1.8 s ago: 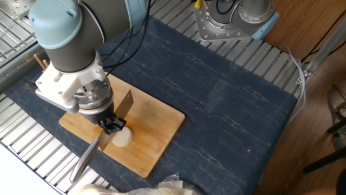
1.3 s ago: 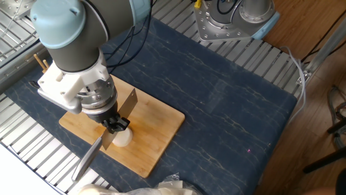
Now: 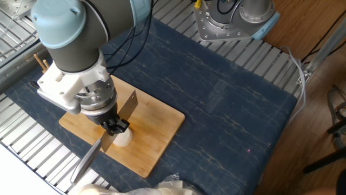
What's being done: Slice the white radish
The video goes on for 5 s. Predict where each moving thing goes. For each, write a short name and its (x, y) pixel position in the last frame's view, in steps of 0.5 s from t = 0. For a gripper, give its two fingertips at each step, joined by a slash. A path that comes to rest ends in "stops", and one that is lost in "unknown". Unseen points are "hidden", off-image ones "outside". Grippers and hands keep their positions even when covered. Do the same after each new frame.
gripper: (113, 132)/(113, 132) (112, 134)/(112, 134) (112, 136)/(111, 136) (112, 136)/(112, 136) (112, 136)/(112, 136) (111, 138)/(110, 138) (109, 139)/(109, 139) (108, 141)/(108, 141) (107, 143)/(107, 143) (108, 137)/(108, 136) (110, 132)/(110, 132)

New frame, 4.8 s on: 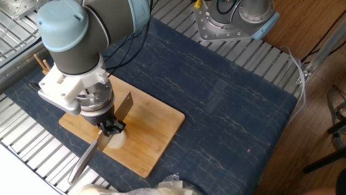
steel cleaver: (105, 134) (108, 134) (109, 134) (108, 137) (107, 138) (107, 138) (107, 139) (108, 140) (109, 141) (108, 137) (107, 131)
gripper: (109, 134)/(109, 134) (112, 132)/(112, 132) (113, 134)/(113, 134) (112, 136)/(112, 136) (111, 137)/(111, 137) (111, 137)/(110, 137) (109, 138)/(109, 138) (107, 141)/(107, 141) (105, 143)/(105, 143) (107, 137)/(106, 137) (110, 130)/(110, 130)

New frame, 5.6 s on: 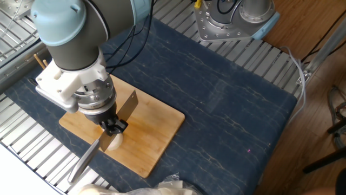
steel cleaver: (108, 133) (107, 136) (107, 138) (107, 140) (108, 141) (108, 141) (106, 137) (105, 134) (105, 131) (103, 125) (98, 113)
gripper: (112, 133)/(112, 133) (111, 136)/(111, 135) (111, 137)/(110, 137) (111, 138)/(111, 138) (109, 140)/(109, 140) (108, 141)/(108, 141) (109, 138)/(109, 137) (112, 132)/(112, 132) (112, 131)/(112, 131) (106, 121)/(105, 121) (103, 110)/(103, 110)

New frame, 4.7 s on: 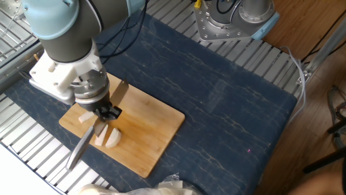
steel cleaver: (101, 122) (96, 107) (96, 93) (96, 90) (80, 72) (75, 62) (80, 62) (75, 61) (71, 60) (68, 58) (68, 60)
gripper: (105, 118)/(105, 118) (101, 106)/(101, 106) (94, 90)/(94, 90) (101, 89)/(101, 89) (88, 73)/(88, 72) (76, 58)/(76, 58) (87, 63)/(86, 63) (81, 62)/(81, 62) (73, 57)/(73, 57) (72, 56)/(71, 55) (73, 60)/(72, 60)

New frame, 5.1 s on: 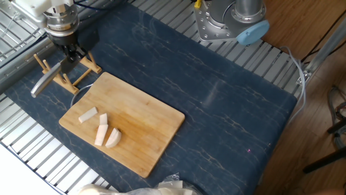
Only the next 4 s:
steel cleaver: (68, 61) (70, 64) (71, 66) (72, 68) stops
gripper: (73, 62)/(73, 61) (75, 66)/(75, 65) (77, 69)/(77, 69) (77, 72)/(77, 71) (78, 72)/(77, 72) (83, 74)/(76, 70) (83, 69)/(75, 65) (82, 62)/(75, 57) (99, 77)/(93, 73)

